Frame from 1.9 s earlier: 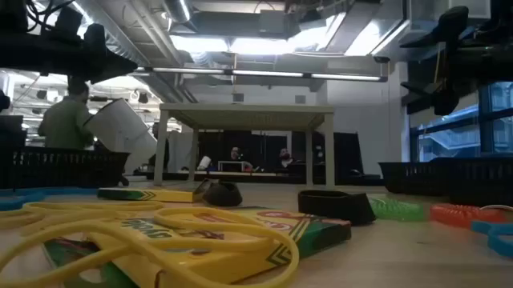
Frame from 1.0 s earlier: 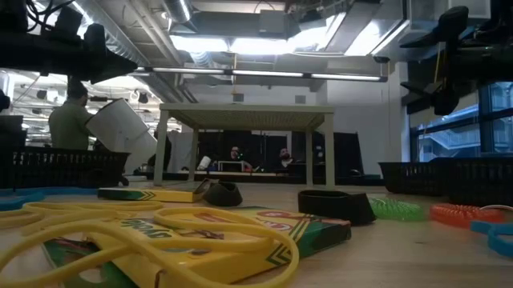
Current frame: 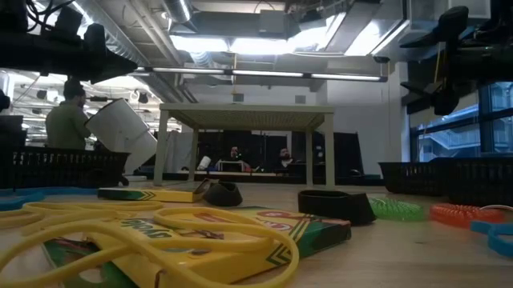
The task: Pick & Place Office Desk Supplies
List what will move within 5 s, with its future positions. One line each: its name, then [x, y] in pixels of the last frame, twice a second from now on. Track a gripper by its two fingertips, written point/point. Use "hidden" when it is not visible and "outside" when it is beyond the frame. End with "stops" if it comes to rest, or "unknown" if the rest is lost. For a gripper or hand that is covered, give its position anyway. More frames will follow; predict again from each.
robot's left gripper: [134, 70]/[137, 67] [134, 70]/[137, 67] [134, 70]/[137, 67] [135, 71]/[137, 65] [131, 73]/[135, 68] [135, 57]/[138, 53] stops
robot's right gripper: [403, 39]/[405, 77] [403, 39]/[405, 77] [403, 39]/[405, 77] [403, 39]/[405, 77] [403, 39]/[405, 77] [404, 55]/[421, 78] [402, 50]/[415, 77] [402, 45]/[410, 76] [403, 46]/[412, 78] [400, 49]/[404, 68] [391, 49]/[395, 62]

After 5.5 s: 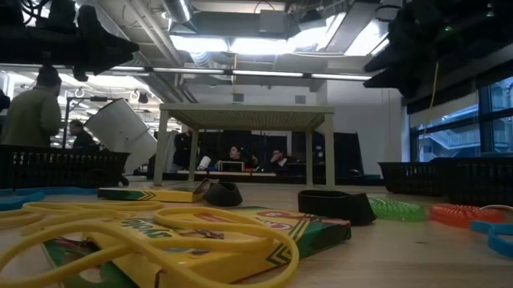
green coil keychain: [394, 210] [394, 210] [394, 210] [394, 210] [394, 210] [393, 209] [378, 206] [333, 146] [394, 115] [434, 135] hidden
robot's right gripper: [366, 64]/[366, 80] [367, 55]/[358, 76] [364, 93]/[353, 107] [358, 112]/[345, 127] [379, 139]/[360, 152] [388, 202]/[363, 201] [359, 202]/[358, 201] [321, 120]/[321, 120] [399, 98]/[399, 98] [448, 135]/[448, 134] [453, 144]/[460, 141]

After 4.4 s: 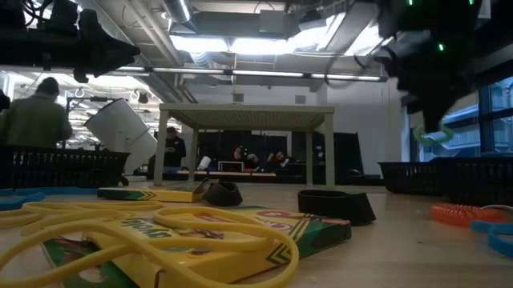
orange coil keychain: [469, 215] [469, 215] [469, 215] [469, 215] [469, 215] [469, 215] [461, 215] [437, 211] [403, 169] [389, 118] [414, 125]
robot's right gripper: [437, 126]/[438, 125] [455, 143]/[459, 141] [433, 133]/[453, 130] [328, 84]/[339, 102] [396, 151]/[390, 159] [436, 158]/[424, 165] [458, 210]/[441, 209] [440, 209]/[439, 209] [370, 129]/[370, 129] [391, 91]/[391, 91] [425, 117]/[426, 116]

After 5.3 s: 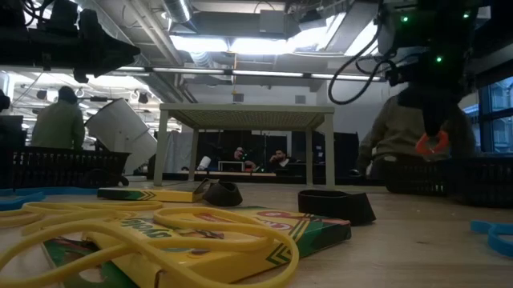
orange coil keychain: [432, 143] [418, 186] [418, 186] [418, 186] [418, 186] [418, 186] [418, 186] [418, 186] [418, 186] hidden [418, 186]
dark blue coil keychain: hidden hidden hidden hidden hidden hidden hidden hidden [453, 203] [409, 165] [397, 104]
robot's right gripper: [437, 128]/[439, 126] [423, 130]/[434, 123] [392, 128]/[406, 126] [349, 109]/[364, 119] [359, 76]/[366, 99] outside outside outside [456, 196]/[455, 195] [391, 136]/[391, 135] [396, 88]/[396, 87]

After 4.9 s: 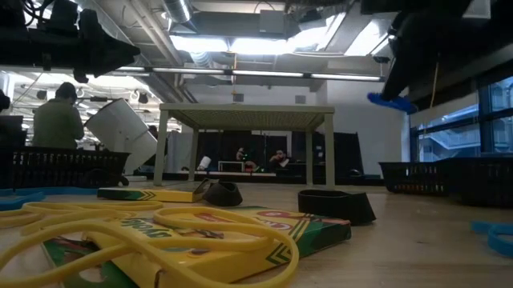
dark blue coil keychain: [392, 102] [416, 113] [423, 136] [427, 170] [427, 186] stops
wide black elastic band: [337, 207] [337, 207] [337, 207] [337, 207] [337, 207] [337, 207] [337, 207] [335, 209] [325, 208] [328, 207] [340, 208]
robot's right gripper: [388, 89]/[388, 89] [412, 105]/[413, 104] [423, 124]/[426, 122] [410, 128]/[422, 123] [367, 129]/[381, 128] [327, 85]/[338, 98] [324, 128]/[323, 139] [332, 204]/[327, 204] [314, 158]/[314, 168] [332, 185]/[326, 187] [327, 212]/[323, 210]

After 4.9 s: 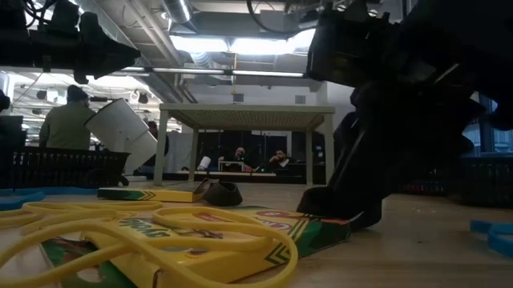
wide black elastic band: [340, 208] [343, 206] [390, 128] [442, 90] [488, 121] [496, 131] hidden hidden hidden hidden hidden
robot's right gripper: [333, 215]/[328, 212] [316, 206]/[316, 206] [355, 122]/[355, 122] [440, 91]/[441, 91] [501, 126]/[503, 125] [499, 130]/[511, 122] [497, 129]/[508, 121] [495, 123]/[511, 125] [434, 136]/[420, 147] outside/[470, 223] outside/[511, 238]

